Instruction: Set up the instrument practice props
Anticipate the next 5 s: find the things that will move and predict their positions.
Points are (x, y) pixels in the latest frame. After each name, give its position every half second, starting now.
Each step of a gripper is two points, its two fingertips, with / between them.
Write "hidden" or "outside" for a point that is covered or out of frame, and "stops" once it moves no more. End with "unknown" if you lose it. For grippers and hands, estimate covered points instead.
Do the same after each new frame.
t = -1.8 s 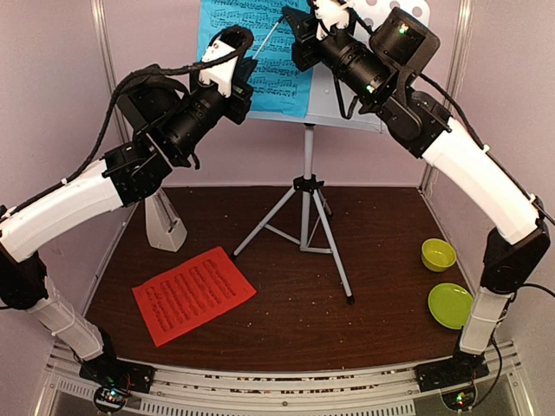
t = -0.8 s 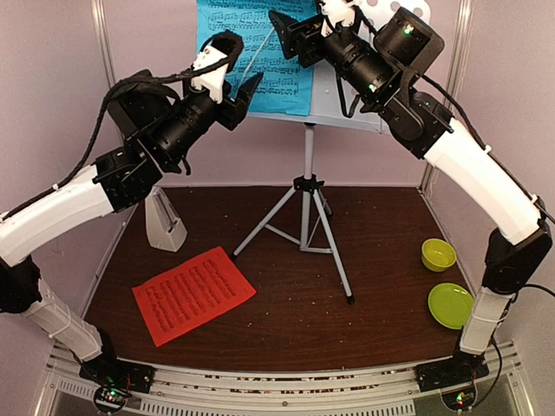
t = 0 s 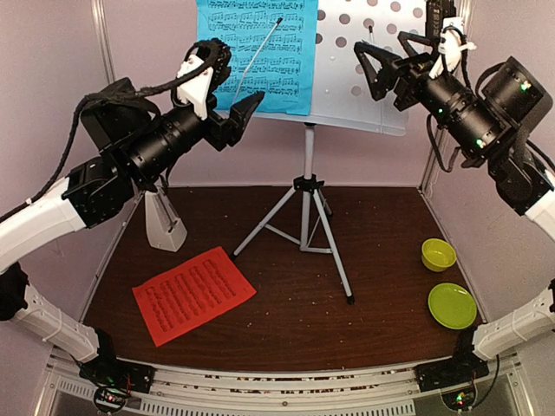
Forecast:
red music sheet: (192, 295) (192, 295) (192, 295) (192, 295) (192, 295) (198, 295) (227, 318) (250, 338) (251, 338) (253, 338) (257, 338)
robot's left gripper: (231, 72)/(263, 95) (238, 181)/(262, 206) (205, 252)/(229, 259) (193, 274)/(216, 276) (160, 279)/(182, 273) (160, 290)/(181, 281) (216, 310)/(237, 299) (210, 300)/(230, 290) (185, 309)/(204, 299) (197, 307)/(213, 300) (210, 306)/(219, 301)
robot's right gripper: (356, 46)/(398, 36) (381, 158)/(413, 142) (353, 227)/(381, 209) (339, 241)/(365, 225) (316, 263)/(340, 244) (297, 274)/(320, 253) (300, 271)/(323, 249) (301, 277)/(322, 260) (269, 304)/(286, 290) (268, 316)/(276, 309) (268, 322)/(272, 318)

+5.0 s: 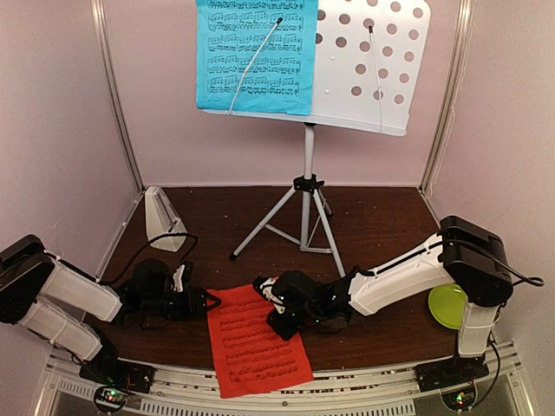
red music sheet: (258, 338) (258, 336) (257, 314) (266, 287) (278, 276) (298, 255) (321, 206) (331, 135) (307, 75) (301, 59) (300, 55)
robot's left gripper: (212, 306)/(220, 302) (229, 302)/(229, 302) (237, 275)/(237, 275) (241, 254)/(241, 254) (260, 255)/(260, 255) (261, 230)/(263, 242) (284, 212)/(284, 213) (297, 111)/(297, 111) (272, 35)/(272, 35) (262, 31)/(262, 31) (263, 22)/(263, 22)
robot's right gripper: (268, 322)/(272, 318) (272, 322)/(279, 316) (289, 288)/(310, 271) (319, 279)/(335, 260) (322, 264)/(326, 256) (347, 232)/(347, 232) (375, 207)/(375, 206) (401, 129)/(424, 119) (393, 74)/(428, 70) (373, 55)/(401, 54) (372, 54)/(387, 53)

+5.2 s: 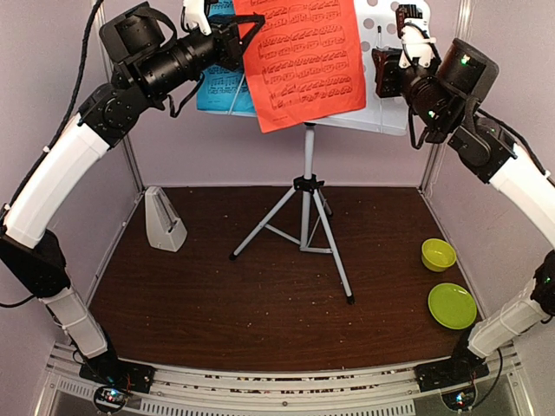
red music sheet: (300, 54) (301, 50) (311, 47) (335, 51) (351, 50) (358, 55) (365, 54) (369, 54) (370, 54) stops
robot's left gripper: (262, 20)/(262, 20) (260, 16)/(260, 16) (274, 17)/(275, 17) (303, 18)/(303, 19) (319, 24)/(319, 24) (332, 31)/(332, 32) (334, 31)/(335, 32) (333, 27)/(334, 28) (331, 25)/(338, 33) (328, 21)/(344, 36) (327, 28)/(349, 51)
robot's right gripper: (374, 52)/(388, 51) (370, 51)/(371, 51) (368, 51)/(369, 51) (366, 50)/(367, 49) (366, 50)/(367, 50) (366, 50)/(367, 50) (366, 51)/(367, 51) (367, 51)/(368, 51) (366, 51)/(367, 51) (362, 53)/(372, 50) (362, 54)/(386, 48)

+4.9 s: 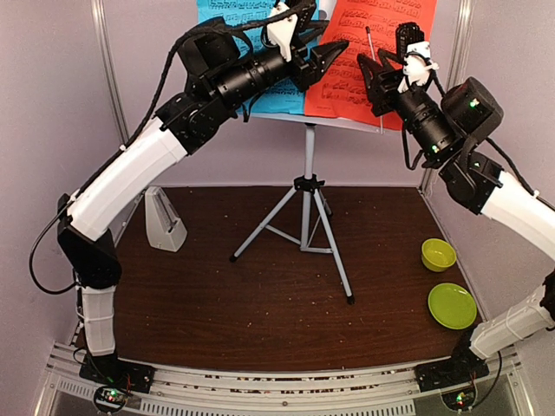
white metronome: (164, 222) (164, 222) (164, 222) (164, 222) (164, 222) (164, 222) (164, 222) (169, 223) (182, 243) (206, 271) (247, 287)
robot's left gripper: (329, 26)/(347, 44) (293, 13)/(326, 42) (238, 31)/(278, 56) (155, 140)/(188, 146) (125, 190)/(156, 185) (141, 194)/(169, 191) (148, 189)/(170, 189) (157, 195)/(171, 195) (169, 206)/(183, 208) (186, 233)/(199, 240) (240, 251)/(252, 262)
robot's right gripper: (360, 56)/(378, 51) (370, 49)/(402, 42) (378, 67)/(416, 59) (384, 146)/(415, 133) (366, 218)/(394, 205) (352, 230)/(379, 217) (344, 236)/(371, 221) (342, 230)/(368, 213) (342, 235)/(368, 215) (334, 243)/(359, 223) (328, 251)/(353, 230)

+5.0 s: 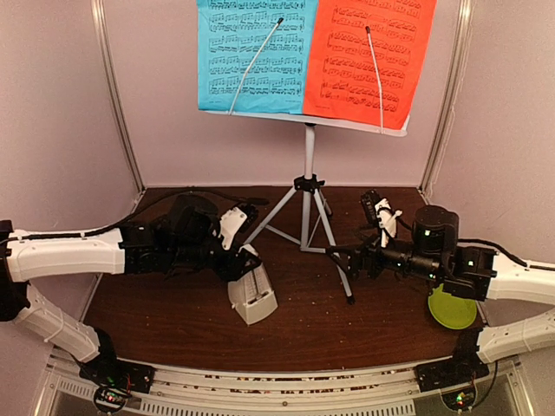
white metronome: (251, 288) (264, 288) (268, 288) (268, 288) (269, 288) (273, 288) (277, 288) stops
robot's left gripper: (246, 251)/(259, 262) (254, 236)/(279, 257) (201, 237)/(228, 252) (198, 259)/(223, 275) (208, 277)/(230, 299) (231, 289)/(248, 317) (251, 292)/(263, 314) (253, 296)/(260, 310) (244, 286)/(256, 308) (242, 291)/(251, 304) (250, 292)/(256, 298)
robot's right gripper: (327, 251)/(352, 231) (315, 260)/(343, 241) (265, 266)/(299, 246) (246, 271)/(280, 252) (257, 268)/(276, 257) (266, 270)/(283, 259) (266, 271)/(283, 260) (269, 270)/(286, 259) (275, 259)/(301, 243) (305, 272)/(317, 264) (299, 284)/(306, 279)

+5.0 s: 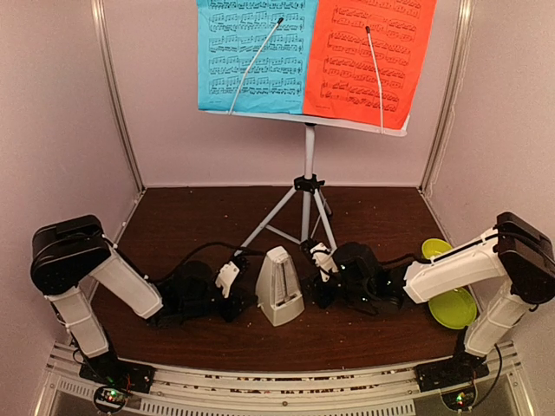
white metronome: (279, 288) (270, 295) (254, 295) (251, 295) (251, 295) (251, 295) (258, 289) (258, 281) (254, 273) (250, 263) (251, 265)
robot's left gripper: (250, 292)/(256, 298) (249, 271)/(256, 277) (194, 233)/(223, 244) (209, 260)/(237, 279) (234, 265)/(267, 282) (241, 274)/(264, 285) (248, 265)/(269, 285) (252, 257)/(271, 286) (244, 247)/(265, 275) (237, 239)/(259, 266) (238, 240)/(260, 268)
robot's right gripper: (299, 284)/(306, 279) (290, 310)/(297, 303) (264, 312)/(272, 305) (272, 310)/(285, 299) (278, 307)/(297, 294) (279, 301)/(297, 290) (279, 300)/(294, 290) (279, 297)/(291, 285) (275, 299)/(287, 288) (272, 295)/(283, 284) (271, 287)/(278, 282)

